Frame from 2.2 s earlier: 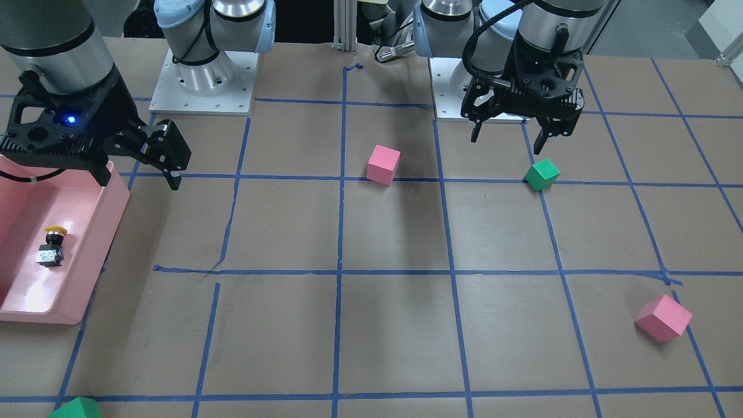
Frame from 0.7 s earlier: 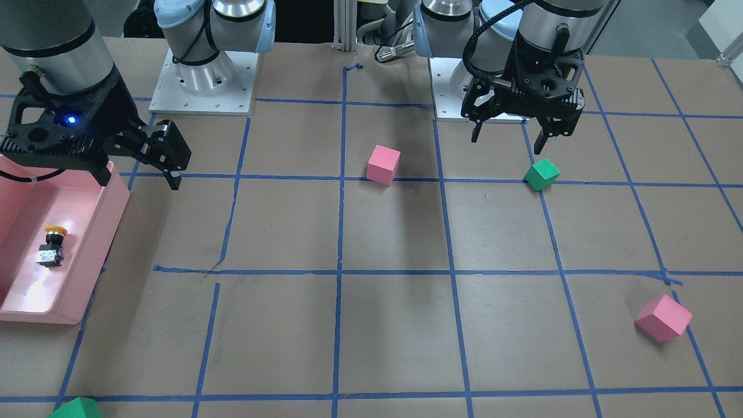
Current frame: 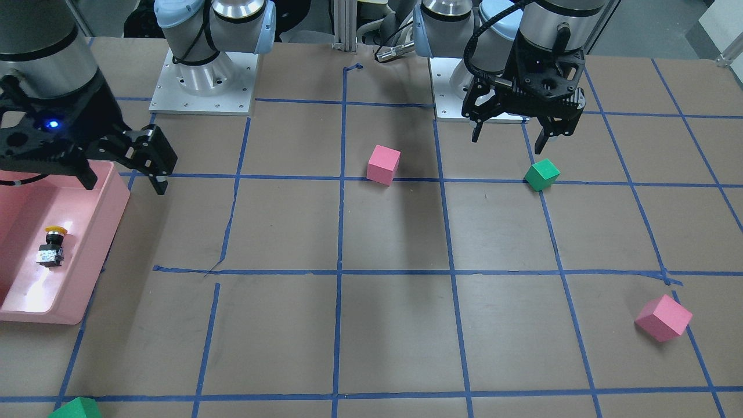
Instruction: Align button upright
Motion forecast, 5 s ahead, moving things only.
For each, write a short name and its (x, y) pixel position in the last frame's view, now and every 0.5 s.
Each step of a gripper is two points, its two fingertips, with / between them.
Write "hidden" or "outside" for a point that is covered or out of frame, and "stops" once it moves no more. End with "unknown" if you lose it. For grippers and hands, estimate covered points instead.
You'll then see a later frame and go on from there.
robot's right gripper: (160, 190)/(95, 185) (62, 223)/(2, 214) (28, 260)/outside (31, 258)/outside (35, 256)/outside (35, 257)/outside (43, 264)/outside (49, 266)/(3, 270) (56, 264)/(11, 268) (63, 258)/(19, 262) (63, 258)/(25, 261)

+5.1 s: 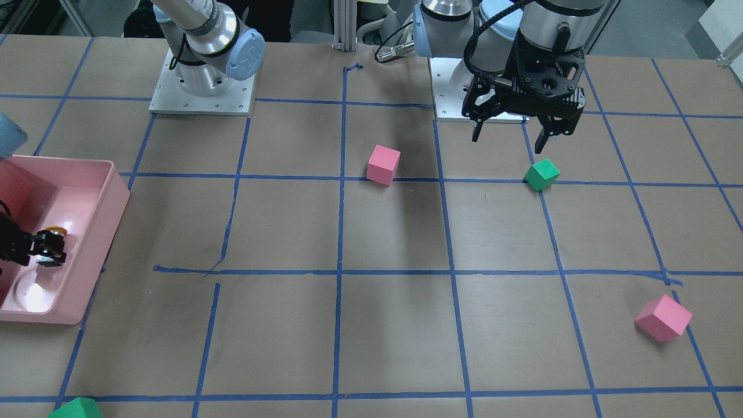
yellow-capped black push button: (51, 246) (38, 246) (27, 246) (32, 248) (35, 250) hidden hidden hidden hidden hidden hidden
robot's right gripper: (63, 258)/(27, 261) (53, 261)/(34, 262) (33, 262)/(12, 263) (2, 264)/outside (96, 277)/(70, 279) (261, 274)/(239, 274) (349, 279)/(329, 279) (360, 276)/(341, 277) (358, 269)/(340, 270) (357, 266)/(339, 267) (366, 255)/(326, 260)

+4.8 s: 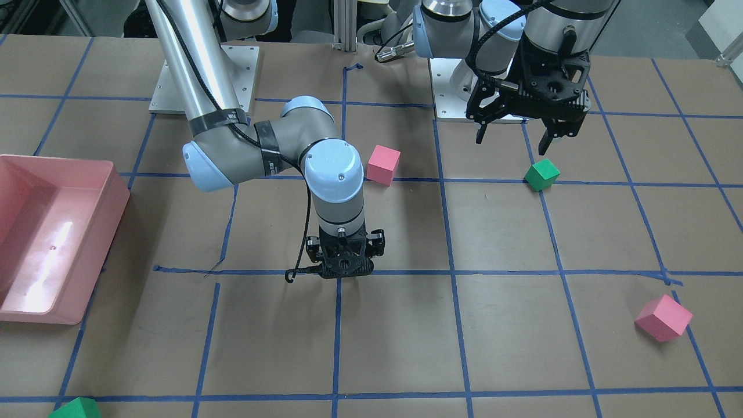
robot's left gripper: (537, 151)/(481, 141) (537, 151)/(481, 142) (537, 151)/(481, 142) (537, 151)/(481, 142) (537, 151)/(481, 142) (537, 151)/(481, 142) (536, 155)/(479, 146) (535, 178)/(477, 169) (480, 184)/(424, 184) (406, 190)/(356, 193) (387, 203)/(342, 205)
robot's right gripper: (363, 261)/(333, 264) (337, 240)/(289, 245) (246, 184)/(188, 189) (217, 163)/(153, 167) stops

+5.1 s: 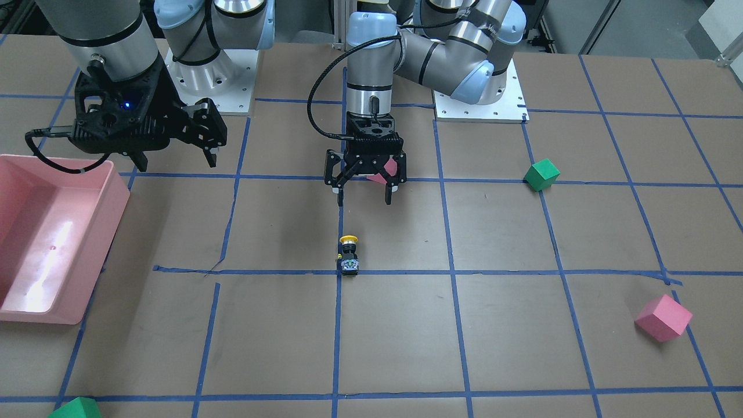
yellow-capped black push button: (348, 255) (348, 255) (348, 255) (348, 255) (348, 255) (349, 259) (351, 266) (349, 261) (345, 253) (341, 249) (338, 245)
robot's left gripper: (385, 205)/(342, 207) (379, 225)/(339, 228) (371, 235)/(335, 238) (364, 238)/(330, 240) (362, 242)/(331, 243) (357, 245)/(339, 246) (360, 255)/(341, 256) (359, 251)/(340, 253) (351, 231)/(332, 236) (346, 226)/(329, 234) (340, 229)/(327, 242)

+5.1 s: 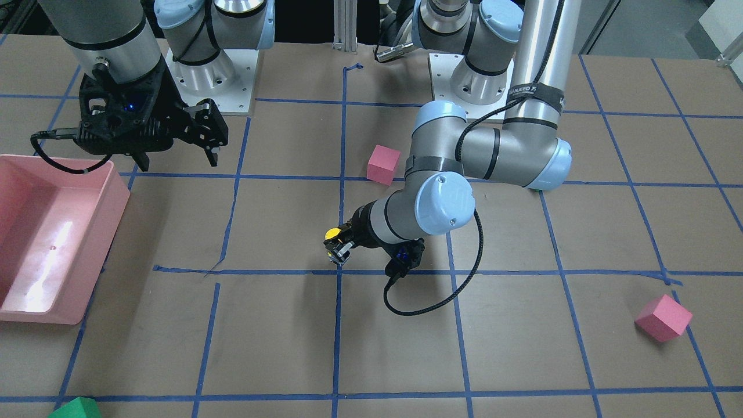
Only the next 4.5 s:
yellow-capped black push button: (337, 244) (337, 251) (338, 258) (339, 266) stops
robot's left gripper: (340, 232)/(328, 245) (340, 243)/(331, 259) (339, 249)/(330, 266) (352, 241)/(333, 276) (389, 230)/(359, 260) (451, 193)/(403, 201) (480, 165)/(426, 163) (484, 160)/(429, 154) (486, 160)/(431, 151) (480, 165)/(427, 157)

